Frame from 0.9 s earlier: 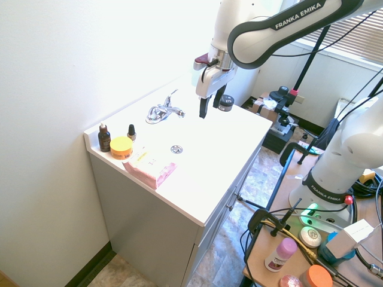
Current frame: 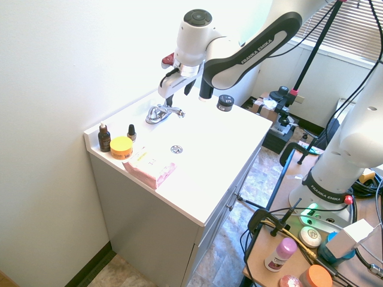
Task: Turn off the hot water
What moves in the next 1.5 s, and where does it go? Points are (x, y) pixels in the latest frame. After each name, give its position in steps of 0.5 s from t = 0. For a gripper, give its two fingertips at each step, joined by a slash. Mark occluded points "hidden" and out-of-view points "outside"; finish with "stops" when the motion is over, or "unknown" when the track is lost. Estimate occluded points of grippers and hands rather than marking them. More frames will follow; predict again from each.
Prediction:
robot gripper: (169, 106)/(186, 94) (165, 113)/(181, 100) (158, 116)/(174, 105) (149, 118)/(166, 106)

